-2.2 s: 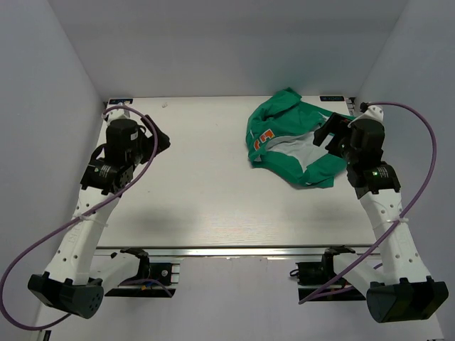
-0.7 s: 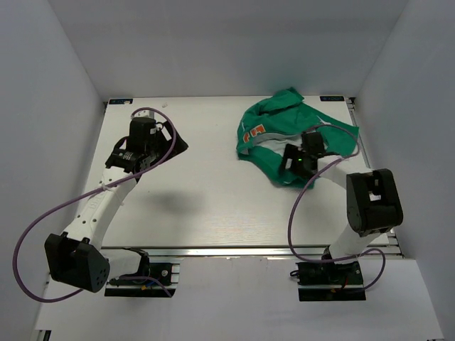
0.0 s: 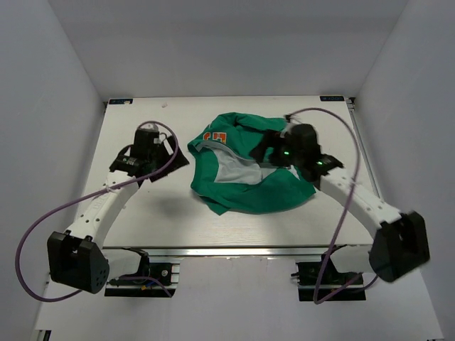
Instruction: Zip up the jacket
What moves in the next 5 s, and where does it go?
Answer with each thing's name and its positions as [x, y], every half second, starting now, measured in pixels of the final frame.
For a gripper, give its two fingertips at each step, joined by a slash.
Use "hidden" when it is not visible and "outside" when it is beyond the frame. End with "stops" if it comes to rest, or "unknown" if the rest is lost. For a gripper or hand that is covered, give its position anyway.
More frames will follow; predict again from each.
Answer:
green jacket with orange G: [250, 163] [250, 163] [250, 153] [252, 142] [254, 143] [252, 143] [252, 142] [249, 149] [243, 162] [243, 159] [241, 154]
robot's left gripper: [168, 173]/[188, 163] [192, 207]/[211, 201] [204, 185]/[204, 185] [203, 139]/[203, 139] [198, 148]/[217, 144] [208, 191]/[226, 189] [226, 176]/[226, 176] [218, 153]/[220, 153] [182, 184]/[204, 176] [199, 173]/[218, 166] [217, 130]/[231, 127]
robot's right gripper: [248, 154]/[266, 157] [304, 189]/[323, 201] [305, 183]/[305, 183] [320, 141]/[320, 141] [302, 148]/[319, 158] [302, 156]/[319, 165] [302, 162]/[319, 170] [297, 171]/[314, 179] [296, 170]/[315, 176] [275, 162]/[294, 166] [239, 198]/[257, 197]

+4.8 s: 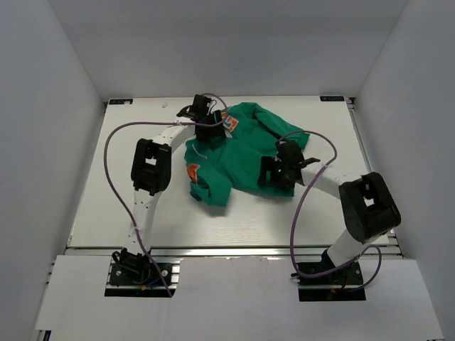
green jacket with orange G: [243, 153] [236, 158] [236, 158] [236, 158] [241, 160] [241, 162] [240, 164] [239, 166] stops
robot's left gripper: [210, 140]/[225, 137] [226, 122]/[242, 120] [208, 123]/[226, 119] [209, 179]/[226, 175] [192, 170]/[207, 161] [178, 176]/[196, 166] [182, 175]/[202, 168] [164, 180]/[185, 171] [163, 185]/[185, 177] [197, 210]/[218, 210] [204, 217]/[221, 219]
robot's right gripper: [258, 184]/[277, 185] [211, 205]/[227, 199] [254, 181]/[274, 181] [263, 187]/[278, 187] [290, 192]/[290, 192] [288, 191]/[297, 192] [254, 193]/[270, 190] [229, 205]/[229, 205] [207, 223]/[226, 212] [253, 203]/[273, 200] [258, 204]/[278, 203]

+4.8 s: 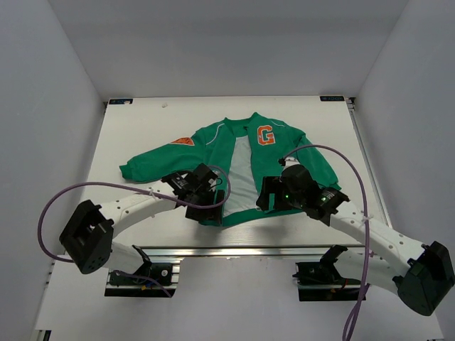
robot's left gripper: [202, 220]/[220, 222] [205, 218]/[218, 220] [212, 220]/[212, 220] [212, 218]/[212, 218] [214, 214]/[214, 214] [216, 211]/[216, 211] [218, 214]/[222, 214] [216, 218]/[218, 218] [214, 217]/[216, 217] stops
robot's right gripper: [257, 203]/[277, 202] [258, 205]/[278, 204] [262, 206]/[280, 202] [264, 206]/[275, 202] [265, 207]/[273, 204] [270, 203]/[270, 203] [265, 215]/[265, 215] [276, 212]/[276, 212] [273, 213]/[273, 213] [268, 211]/[268, 211] [268, 211]/[268, 211]

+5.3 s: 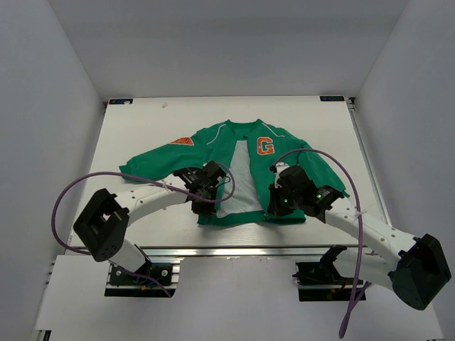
robot's left gripper: [209, 216]/[210, 216] [208, 211]/[208, 211] [225, 183]/[225, 183] [227, 172]/[227, 172] [226, 174]/[226, 174] stops
robot's right gripper: [268, 210]/[268, 210] [266, 209]/[266, 209] [245, 194]/[245, 194] [243, 183]/[243, 183] [243, 181]/[243, 181] [242, 182]/[242, 182] stops

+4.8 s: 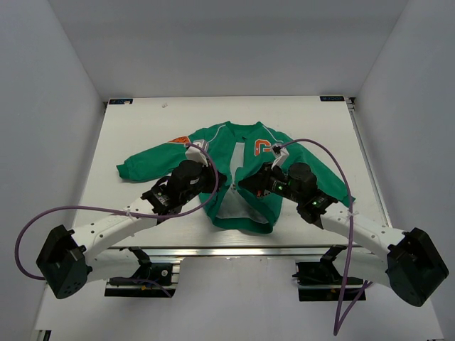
robot's left gripper: [225, 176]/[225, 176] [225, 176]/[225, 176] [226, 176]/[226, 176] [225, 176]/[225, 176] [225, 176]/[225, 176] [227, 178]/[227, 178] [226, 180]/[226, 180] [226, 181]/[226, 181] [227, 179]/[232, 179] [213, 188]/[233, 188] [212, 198]/[226, 195]

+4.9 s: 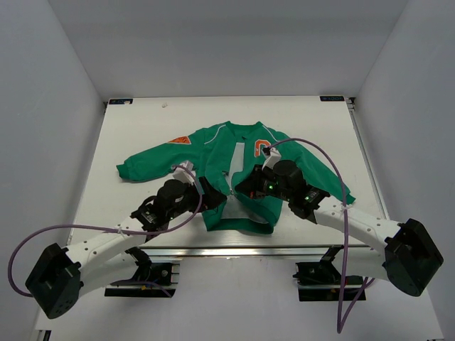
robot's left gripper: [210, 199]/[226, 196] [221, 196]/[231, 195] [223, 197]/[231, 196] [224, 194]/[229, 194] [227, 194]/[227, 194] stops
robot's right gripper: [235, 187]/[235, 187] [235, 187]/[235, 187] [234, 187]/[234, 187] [234, 188]/[234, 188] [233, 189]/[233, 189] [234, 187]/[234, 187] [233, 184]/[233, 184] [228, 190]/[241, 188] [232, 207]/[243, 205] [228, 201]/[236, 200] [230, 199]/[233, 198]

